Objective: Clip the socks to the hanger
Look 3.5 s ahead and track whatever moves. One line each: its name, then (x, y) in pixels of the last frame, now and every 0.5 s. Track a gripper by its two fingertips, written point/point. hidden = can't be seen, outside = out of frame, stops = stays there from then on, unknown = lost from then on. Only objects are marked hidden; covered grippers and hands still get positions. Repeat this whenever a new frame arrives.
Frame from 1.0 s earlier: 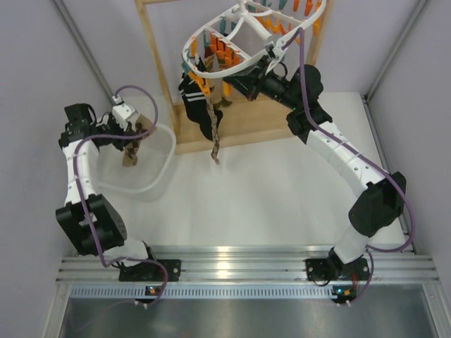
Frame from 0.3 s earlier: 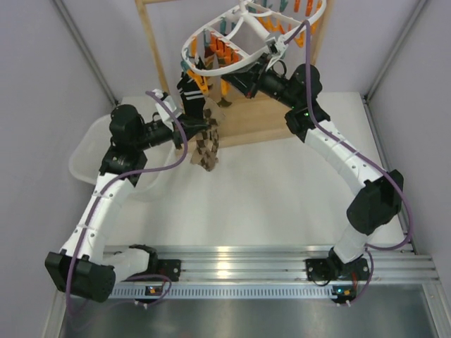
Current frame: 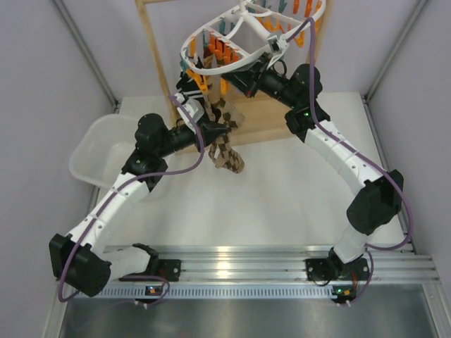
brown argyle sock: (227, 137) (223, 121) (223, 118) (224, 117) (229, 117) stops
robot's left gripper: (226, 126)/(226, 126) (223, 113)/(223, 113) (223, 110)/(223, 110) (223, 107)/(223, 107) (224, 107)/(224, 107) (212, 105)/(230, 119) (166, 124)/(191, 129) (136, 142)/(161, 140)
robot's right gripper: (223, 72)/(224, 72) (224, 72)/(224, 71) (224, 72)/(224, 71) (223, 73)/(225, 71) (223, 73)/(232, 65) (227, 82)/(237, 74) (240, 123)/(254, 111) (282, 140)/(305, 130)

